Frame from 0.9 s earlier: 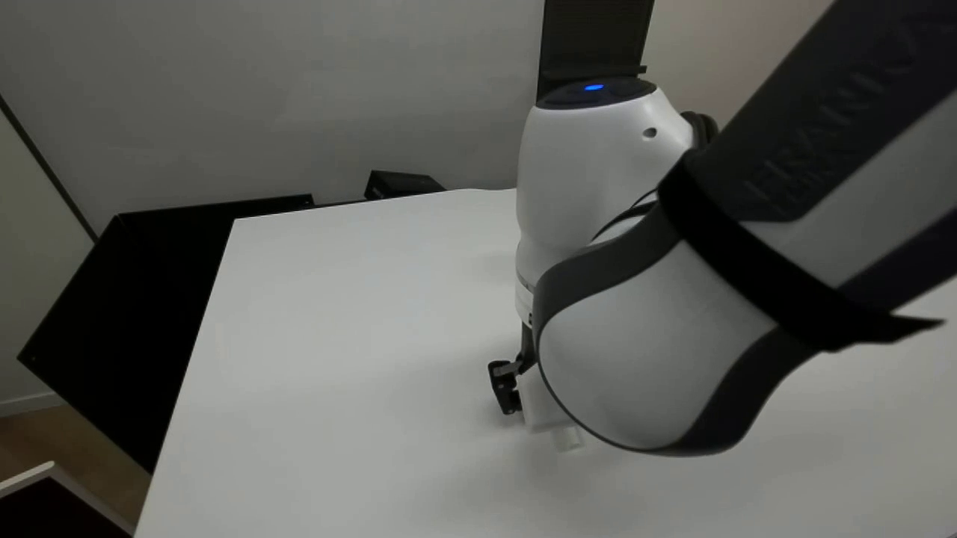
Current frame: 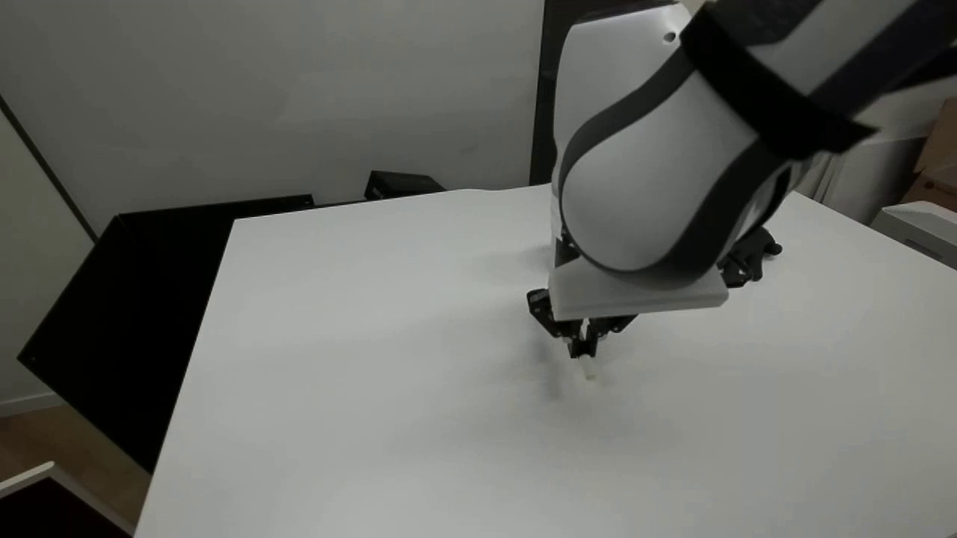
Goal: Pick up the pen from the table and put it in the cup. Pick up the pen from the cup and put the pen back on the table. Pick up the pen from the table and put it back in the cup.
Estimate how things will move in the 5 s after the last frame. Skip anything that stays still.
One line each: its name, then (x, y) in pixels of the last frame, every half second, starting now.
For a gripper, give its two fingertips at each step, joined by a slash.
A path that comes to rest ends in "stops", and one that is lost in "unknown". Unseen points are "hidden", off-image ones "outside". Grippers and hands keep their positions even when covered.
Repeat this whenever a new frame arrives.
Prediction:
white pen: (583, 345) (590, 306) (592, 264) (564, 214) (553, 194) (549, 189) (550, 189) (557, 202) (565, 222) (574, 241) (574, 242)
gripper: (591, 350)/(570, 352) (610, 306)/(588, 305) (603, 279)/(579, 275) (570, 226)/(549, 218) (549, 196)/(532, 187) (549, 198)/(535, 188) (546, 194)/(535, 184) (554, 196)/(545, 186) (561, 206)/(553, 196) (558, 201)/(533, 174) (541, 175)/(493, 139)

